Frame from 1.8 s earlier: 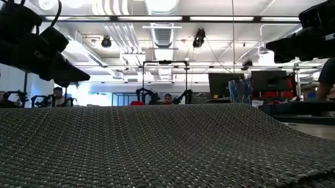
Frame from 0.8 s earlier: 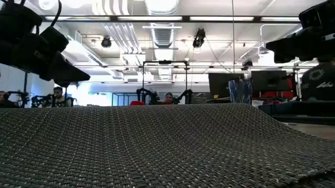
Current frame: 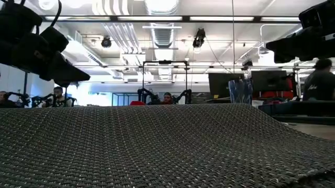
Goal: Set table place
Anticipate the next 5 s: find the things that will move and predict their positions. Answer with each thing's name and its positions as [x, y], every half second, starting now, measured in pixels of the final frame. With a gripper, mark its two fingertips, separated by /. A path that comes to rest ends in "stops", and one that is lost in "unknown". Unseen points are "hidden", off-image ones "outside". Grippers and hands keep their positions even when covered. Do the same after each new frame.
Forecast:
left gripper: [90, 77]/[88, 79] [90, 77]/[88, 79] [90, 77]/[88, 79] [90, 77]/[88, 79] [90, 77]/[88, 79] [91, 74]/[89, 76] [93, 59]/[92, 62] [98, 44]/[96, 46] [102, 30]/[98, 32] [85, 32]/[71, 32] outside
right gripper: [266, 44]/[266, 48] [266, 44]/[266, 48] [266, 44]/[266, 48] [266, 44]/[266, 48] [266, 44]/[266, 48] [266, 44]/[266, 48] [266, 44]/[266, 48] [266, 44]/[266, 48] [266, 44]/[266, 48] [265, 44]/[266, 48] [269, 51]/[271, 58]

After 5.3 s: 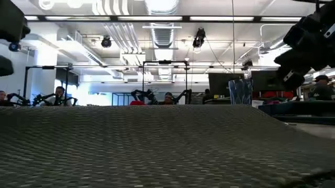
dark woven placemat: [159, 142] [171, 140] [187, 142] [191, 143] [194, 140] [196, 138] [198, 137] [207, 125] [218, 107] [236, 100] [234, 92]
left gripper: [0, 104]/[0, 107] [47, 96]/[36, 102] [65, 106]/[57, 111] [59, 116]/[52, 120] [76, 114]/[70, 118] [50, 109]/[42, 114] [60, 107]/[52, 113] [96, 97]/[90, 103] [116, 82]/[111, 87] [104, 87]/[98, 93] [93, 110]/[85, 115]
right gripper: [274, 61]/[278, 73] [287, 94]/[295, 104] [304, 101]/[314, 107] [311, 102]/[321, 107] [303, 91]/[312, 96] [299, 85]/[306, 89] [299, 83]/[306, 87] [285, 68]/[290, 72] [261, 46]/[264, 50] [249, 38]/[252, 41] [254, 17]/[258, 20]

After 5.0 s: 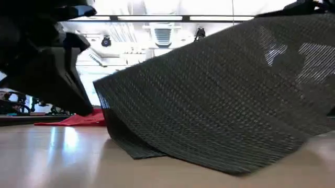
dark woven placemat: [234, 92] [241, 85] [228, 90] [232, 95] [233, 96] [234, 101] [233, 107] [214, 86] [196, 89] [179, 92] [171, 99]
left gripper: [93, 110]/[85, 115] [131, 97]/[130, 103] [167, 51]/[164, 57] [178, 50]/[173, 57] [177, 45]/[173, 51] [180, 36]/[175, 43] [185, 76]/[183, 84] [169, 14]/[165, 21] [153, 23]/[149, 29] [137, 31]/[134, 37] [128, 25]/[125, 30]
right gripper: [254, 17]/[258, 20] outside [267, 46]/[270, 50] [265, 45]/[268, 49] [266, 46]/[268, 50] [265, 46]/[267, 50] [263, 43]/[266, 48] [261, 35]/[264, 39] [266, 28]/[270, 31] [272, 21]/[277, 23] [296, 34]/[303, 37]

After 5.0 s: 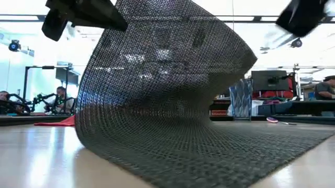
dark woven placemat: [171, 99] [169, 110] [209, 135] [209, 138] [205, 138] [188, 142] [173, 146] stops
left gripper: [128, 25]/[125, 30] [128, 23]/[126, 29] [110, 60]/[106, 67] [76, 71]/[72, 77] [109, 31]/[103, 44] [75, 81]/[66, 91] [37, 127]/[24, 133] [53, 83]/[47, 88] [54, 127]/[48, 132] [77, 121]/[72, 124] [100, 114]/[96, 116]
right gripper: [296, 34]/[303, 37] [271, 133]/[286, 138] [332, 123]/[334, 127] [316, 114]/[324, 117] [301, 99]/[310, 102] [311, 117]/[320, 120] [317, 129]/[325, 132] [287, 102]/[294, 105] [285, 131]/[293, 135] [256, 114]/[262, 118] [226, 98]/[231, 102]

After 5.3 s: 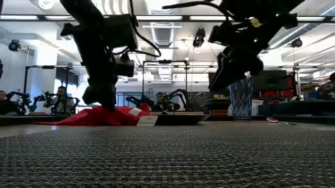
red cloth napkin: [107, 116] [115, 109] [124, 101] [123, 101] [123, 101] [128, 97] [153, 90] [169, 89] [173, 94] [160, 82] [148, 70]
left gripper: [114, 110]/[111, 112] [132, 84]/[129, 86] [150, 58]/[147, 61] [151, 57]/[147, 61] [151, 57]/[147, 61] [152, 54]/[148, 57] [152, 45]/[149, 48] [160, 52]/[156, 56] [174, 74]/[169, 78] outside outside
right gripper: [209, 88]/[212, 92] [188, 72]/[191, 77] [167, 56]/[170, 61] [170, 77]/[174, 80] [161, 65]/[163, 80] [170, 57]/[173, 66] [194, 22]/[197, 26] [208, 3]/[211, 7] [211, 8]/[214, 13] outside outside

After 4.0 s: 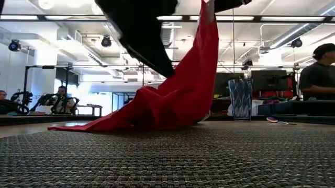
red cloth napkin: [173, 94] [160, 82] [148, 70] [135, 58] [140, 47] [146, 36] [129, 49] [113, 62] [99, 73] [104, 72] [120, 64]
right gripper: [211, 8]/[214, 13] outside outside outside outside outside outside outside [150, 48]/[154, 55] [140, 46]/[144, 51] [180, 28]/[183, 32]

